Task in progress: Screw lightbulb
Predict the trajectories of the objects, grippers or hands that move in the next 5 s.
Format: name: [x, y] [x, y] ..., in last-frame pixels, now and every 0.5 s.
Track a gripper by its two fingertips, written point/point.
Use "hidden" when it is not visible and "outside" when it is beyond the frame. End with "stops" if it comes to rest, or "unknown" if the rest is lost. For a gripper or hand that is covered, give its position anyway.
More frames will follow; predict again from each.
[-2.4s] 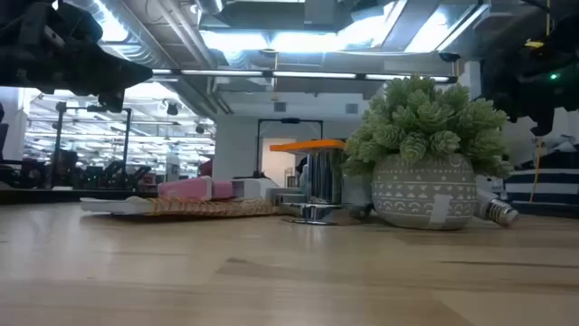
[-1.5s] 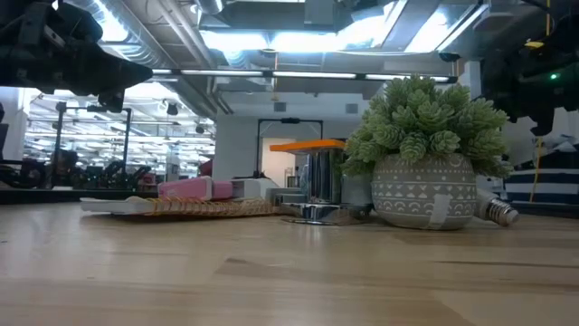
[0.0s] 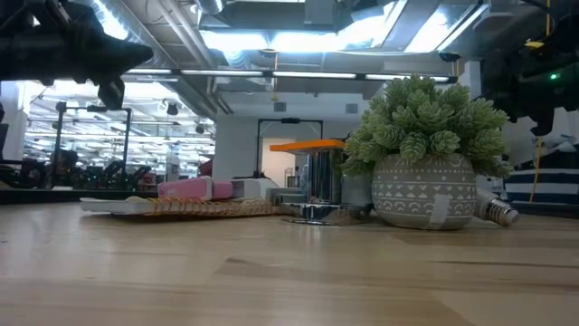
flat orange block: [312, 146] [312, 146] [312, 146] [312, 146] [312, 146] [312, 146] [314, 144] [317, 137] [307, 138] [274, 173] hidden
large white lightbulb: [460, 190] [460, 190] [460, 190] [460, 190] [460, 190] [460, 190] [460, 190] [460, 190] [462, 190] [466, 189] [472, 189]
robot's left gripper: [153, 52]/[153, 52] [152, 24]/[152, 24] [175, 2]/[175, 2] [255, 64]/[255, 62] [254, 122]/[259, 101] [259, 165]/[270, 140] [283, 156]/[290, 138] [294, 135]/[295, 134] [292, 125]/[292, 124] [263, 173]/[265, 171] [265, 149]/[272, 142]

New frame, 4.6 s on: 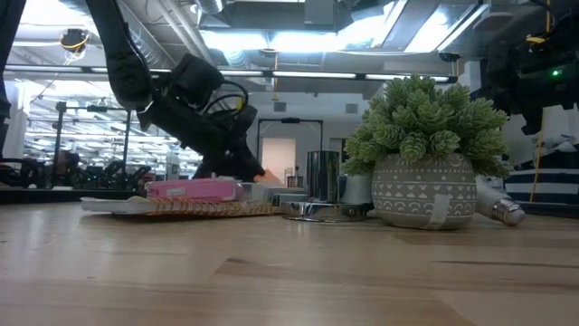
flat orange block: [267, 182] hidden hidden hidden hidden [274, 204] stops
spiral notebook: [183, 206] [183, 206] [183, 206] [189, 206] [202, 204] stops
pink stapler: [203, 190] [203, 190] [203, 190] [203, 191] [197, 191] [187, 190] [182, 191] stops
large white lightbulb: [467, 189] [473, 188] [484, 188] [491, 188] [491, 188] [486, 188] [478, 187] stops
robot's left gripper: [261, 175]/[264, 172] [276, 126]/[280, 118] [238, 127]/[236, 118] [222, 198]/[223, 198] [231, 205]/[232, 205] [228, 194]/[228, 194] [262, 148]/[262, 147] [273, 119]/[273, 118] [275, 122]/[275, 121] [275, 123]/[275, 123] [270, 131]/[270, 130]
robot's right gripper: [457, 104]/[457, 104] [457, 104]/[457, 104] [456, 104]/[456, 104] [448, 99]/[448, 99] [444, 112]/[444, 112] [444, 108]/[444, 108] [442, 104]/[442, 104] [453, 80]/[448, 93] [455, 45]/[441, 67] [449, 94]/[430, 110] [440, 136]/[423, 149]

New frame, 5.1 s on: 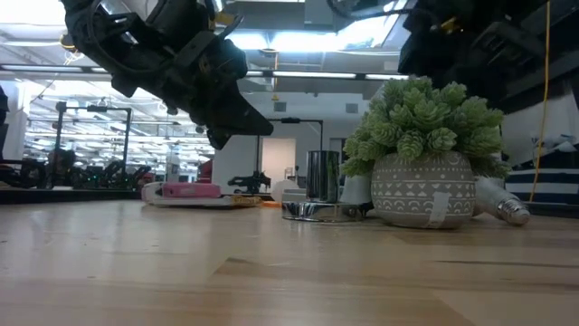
plant in patterned pot: [424, 153] [406, 151] [377, 115] [372, 125] [373, 147] [374, 170] stops
small white lightbulb: [357, 186] [351, 186] [341, 185] stops
chrome lamp socket: [323, 188] [320, 188] [311, 188] stops
robot's right gripper: [435, 148]/[420, 159] [407, 135]/[405, 136] [377, 96]/[376, 96] [378, 93]/[378, 92] [377, 127]/[377, 127] [377, 172]/[377, 171] [381, 172]/[381, 169] [389, 165]/[390, 158] [384, 127]/[387, 123] [384, 97]/[375, 111] [364, 145]/[352, 156]

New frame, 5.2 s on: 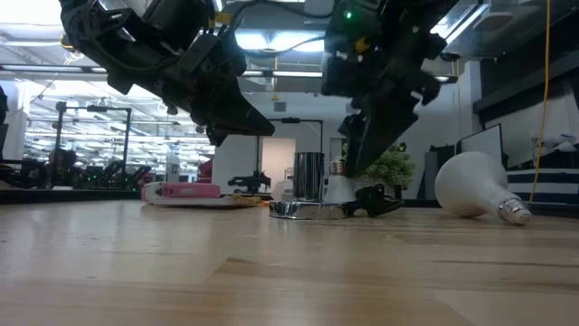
small white lightbulb: [339, 185] [327, 190] [319, 194] stops
robot's left gripper: [271, 133]/[271, 133] [271, 133]/[271, 133] [271, 133]/[271, 133] [279, 119]/[279, 118] [318, 38]/[318, 38] [412, 72]/[413, 69] [455, 88]/[468, 66] [444, 97]/[456, 77] [428, 113]/[439, 99] [411, 151]/[423, 143] [402, 166]/[412, 160]
robot's right gripper: [355, 169]/[346, 176] [318, 161]/[318, 163] [332, 98]/[332, 106] [417, 18]/[410, 36] [471, 55]/[459, 76] [470, 90]/[467, 103] [501, 115]/[511, 124] [503, 112]/[525, 128] [494, 137]/[525, 149] [478, 171]/[516, 182] [476, 194]/[516, 204]

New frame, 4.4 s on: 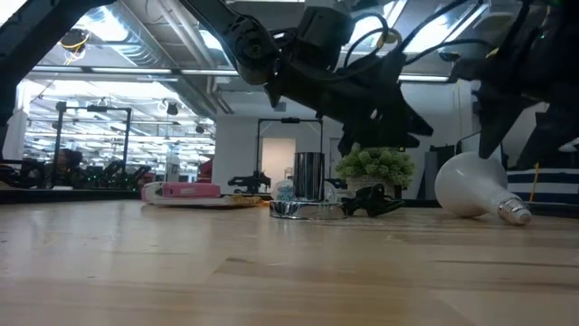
large white lightbulb: [479, 187] [480, 187] [480, 185] [477, 174] [475, 163] [442, 106] [416, 66] [385, 46] [360, 35] [346, 32] [332, 30]
robot's left gripper: [415, 144]/[427, 134] [402, 166]/[413, 160] [402, 166]/[412, 160] [402, 166]/[412, 160] [382, 171]/[391, 167] [335, 132]/[341, 127] [263, 92]/[265, 86] [254, 89]/[255, 83] [241, 94]/[241, 88] [230, 50]/[232, 41] [261, 62]/[265, 51]
robot's right gripper: [479, 163]/[516, 174] [475, 188]/[514, 198] [468, 200]/[506, 210] [471, 202]/[496, 208] [466, 171]/[490, 178] [437, 115]/[454, 124] [411, 77]/[425, 85] [385, 59]/[398, 70] [333, 21]/[342, 35] outside [338, 37]/[333, 50]

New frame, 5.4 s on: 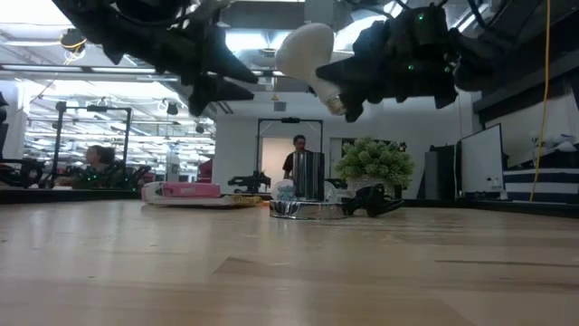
large white lightbulb: [311, 66] [302, 83] [312, 103] [312, 111] [309, 111] [306, 111] [306, 111] [307, 111] [309, 112] stops
robot's left gripper: [253, 96]/[257, 82] [268, 113]/[272, 98] [273, 102]/[277, 86] [274, 100]/[278, 84] [277, 92]/[281, 76] [257, 72]/[258, 55] [262, 102]/[265, 85] [268, 99]/[273, 83] [279, 95]/[283, 80] stops
robot's right gripper: [317, 71]/[310, 85] [308, 96]/[304, 109] [307, 118]/[306, 128] [307, 127]/[305, 136] stops

